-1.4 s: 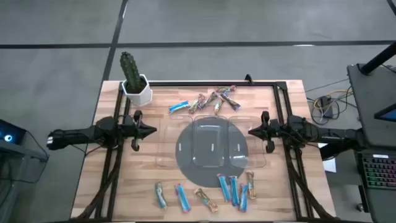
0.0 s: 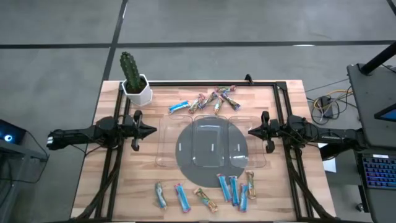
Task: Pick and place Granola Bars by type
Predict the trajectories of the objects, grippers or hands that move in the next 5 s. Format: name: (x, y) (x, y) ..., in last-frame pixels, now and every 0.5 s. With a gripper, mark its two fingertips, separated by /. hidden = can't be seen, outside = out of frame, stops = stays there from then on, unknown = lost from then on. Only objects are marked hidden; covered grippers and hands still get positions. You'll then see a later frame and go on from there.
robot's left gripper: (158, 131)/(158, 131) (158, 131)/(158, 131) (158, 131)/(158, 131) (158, 131)/(158, 131) (156, 127)/(156, 127) (155, 122)/(155, 122) (153, 107)/(153, 107) (152, 88)/(152, 88) (159, 84)/(160, 88) (161, 79)/(164, 89) (159, 81)/(162, 90)
robot's right gripper: (248, 132)/(248, 132) (248, 132)/(248, 132) (248, 132)/(248, 132) (249, 130)/(249, 130) (250, 126)/(250, 126) (253, 114)/(253, 114) (272, 101)/(272, 100) (256, 82)/(256, 82) (246, 74)/(246, 71) (237, 78)/(239, 68) (236, 87)/(238, 76)

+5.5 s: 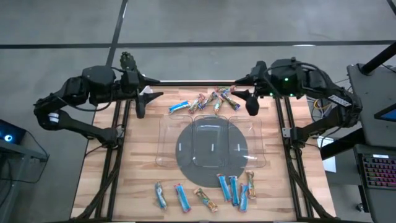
robot's right gripper: (232, 93)/(234, 84) (228, 88)/(232, 81) (241, 70)/(248, 65) (236, 78)/(241, 71) (234, 88)/(238, 82) (231, 97)/(235, 92) (230, 102)/(234, 97) (228, 103)/(231, 98) (226, 98)/(229, 93) (218, 85)/(221, 79) (224, 87)/(226, 81)

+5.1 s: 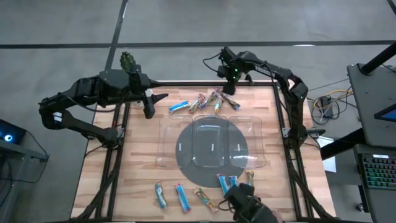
green and pink granola bar: (226, 89) (226, 89) (226, 89) (226, 89) (226, 89) (226, 89) (226, 88) (226, 84) (220, 83) (207, 91) (191, 107)
robot's left gripper: (164, 85)/(168, 93) (165, 85)/(168, 94) (165, 85)/(168, 94) (165, 85)/(168, 94) (165, 85)/(168, 94) (164, 85)/(168, 93) (164, 84)/(168, 92) (164, 84)/(168, 92) (163, 84)/(167, 93) (146, 88)/(148, 95) (132, 95)/(132, 95)
robot's right gripper: (226, 87)/(227, 81) (227, 89)/(227, 83) (229, 92)/(229, 86) (228, 90)/(228, 84) (228, 94)/(228, 88) (228, 94)/(227, 89) (228, 91)/(228, 91) (228, 86)/(228, 85) (220, 86)/(220, 85) (209, 96)/(209, 95) (192, 111)/(192, 110)

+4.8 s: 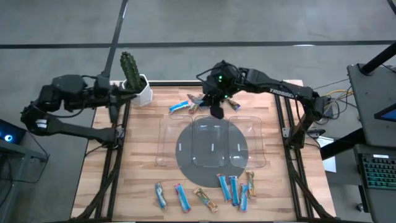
green and pink granola bar: (197, 101) (183, 116) (174, 125) (174, 126) (174, 125) (173, 130) (172, 136) stops
robot's left gripper: (137, 94)/(137, 95) (128, 94)/(128, 94) (128, 96)/(128, 96) (129, 97)/(129, 97) (129, 97)/(129, 97) (129, 97)/(129, 97) (129, 97)/(129, 97) (129, 95)/(129, 95) (150, 96)/(150, 96) (163, 76)/(163, 76) (165, 73)/(165, 73)
robot's right gripper: (199, 105)/(199, 105) (183, 119)/(183, 118) (175, 128)/(175, 127) (176, 129)/(176, 129) (175, 128)/(175, 126) (175, 129)/(175, 125) (177, 115)/(177, 112) (201, 90)/(201, 87) (223, 84)/(223, 82) (253, 84)/(253, 82) (271, 82)/(271, 82)

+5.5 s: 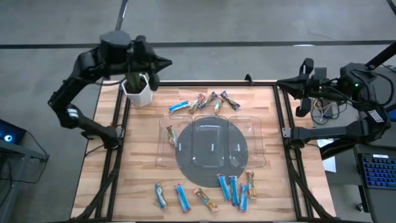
green and pink granola bar: (197, 103) (197, 103) (197, 103) (197, 103) (197, 103) (197, 104) (196, 104) (196, 104) (195, 104) (191, 100) (181, 103)
robot's left gripper: (172, 62)/(172, 62) (189, 67)/(190, 71) (190, 67)/(194, 75) (186, 64)/(191, 72) (195, 84)/(199, 90) (198, 94)/(202, 99) (197, 97)/(202, 101) (197, 98)/(202, 103) (198, 101)/(199, 102) (195, 96)/(195, 96) (186, 98)/(186, 98)
robot's right gripper: (276, 82)/(276, 82) (274, 84)/(274, 84) (271, 85)/(271, 85) (271, 86)/(271, 86) (270, 87)/(270, 87) (270, 88)/(270, 88) (270, 88)/(270, 88) (270, 88)/(270, 88) (270, 88)/(270, 88) (270, 88)/(270, 88) (266, 90)/(266, 90)

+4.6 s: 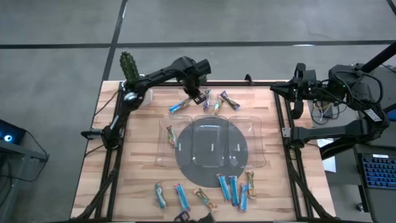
green and pink granola bar: (190, 99) (178, 103) (172, 122) (173, 131) (179, 134) (182, 133) (182, 137) stops
robot's left gripper: (193, 98)/(193, 98) (184, 101)/(184, 101) (179, 124)/(180, 125) (181, 131)/(181, 131) (185, 129)/(185, 129) (183, 126)/(183, 126) (184, 127)/(187, 127) (186, 122)/(188, 123) (179, 106)/(179, 106) (167, 114)/(167, 114) (159, 112)/(159, 112)

